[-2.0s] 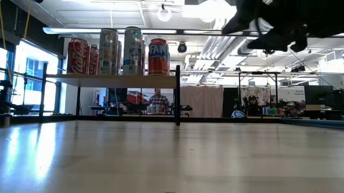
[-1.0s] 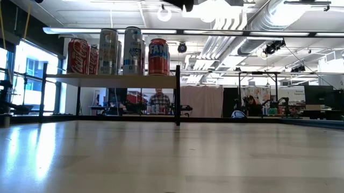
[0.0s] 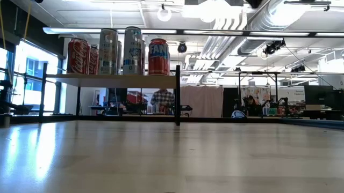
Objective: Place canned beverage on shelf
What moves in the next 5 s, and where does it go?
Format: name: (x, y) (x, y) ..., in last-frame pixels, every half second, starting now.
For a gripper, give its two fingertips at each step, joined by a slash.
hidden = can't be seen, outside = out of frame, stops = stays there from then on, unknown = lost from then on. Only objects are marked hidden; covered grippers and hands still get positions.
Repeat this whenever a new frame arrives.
robot's left gripper: outside outside outside outside outside outside outside (139, 25)/(109, 5) (131, 39)/(112, 31) (106, 53)/(88, 46) (99, 57)/(88, 53)
robot's right gripper: outside (253, 36)/(248, 54) (256, 62)/(257, 75) (256, 68)/(263, 77) stops

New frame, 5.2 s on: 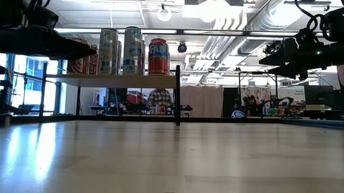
robot's left gripper: (97, 54)/(90, 50) (96, 57)/(96, 55) (93, 60)/(97, 60) (92, 61)/(97, 60) (95, 58)/(96, 57) stops

